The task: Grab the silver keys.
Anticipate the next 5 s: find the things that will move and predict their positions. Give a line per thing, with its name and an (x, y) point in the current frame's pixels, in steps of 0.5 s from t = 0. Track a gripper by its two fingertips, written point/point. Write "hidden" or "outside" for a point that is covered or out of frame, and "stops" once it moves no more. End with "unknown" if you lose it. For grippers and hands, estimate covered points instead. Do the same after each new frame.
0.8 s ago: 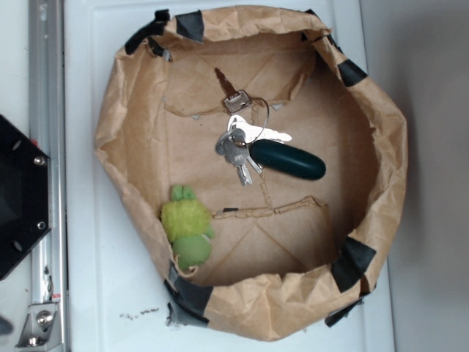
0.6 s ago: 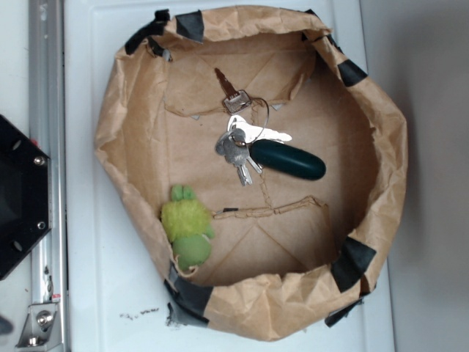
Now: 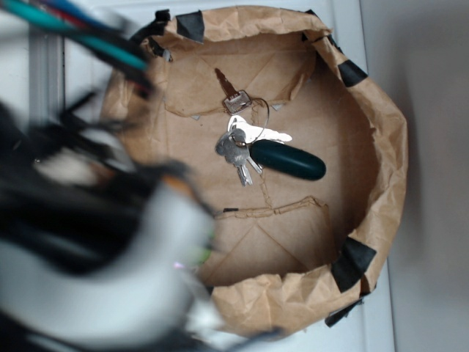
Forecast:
dark green oblong toy: (287, 159) hidden hidden (287, 159) (287, 159) (287, 159) (287, 159) (287, 159) (289, 153) (292, 145) (295, 138)
black robot gripper: (110, 176)/(99, 253) (314, 170)/(304, 236) (272, 122)/(264, 188) (245, 86)/(239, 152) (276, 95)/(270, 158) (298, 103)/(291, 163) (280, 103)/(273, 163) (262, 104)/(256, 163) (253, 107)/(247, 159) (248, 112)/(242, 155) (242, 116)/(236, 150)

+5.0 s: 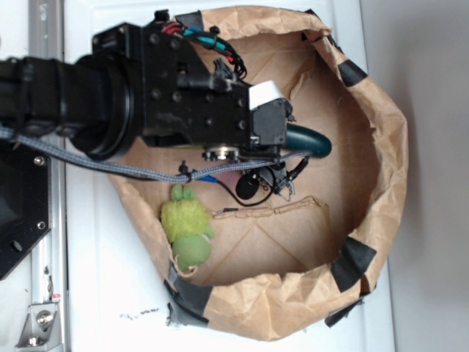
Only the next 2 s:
dark green oblong toy: (295, 138) (297, 133) (299, 127) (301, 123) hidden
black robot gripper: (242, 116)/(236, 150) (243, 121)/(238, 148) (244, 126)/(241, 145) (246, 130)/(243, 144) (249, 134)/(246, 149)

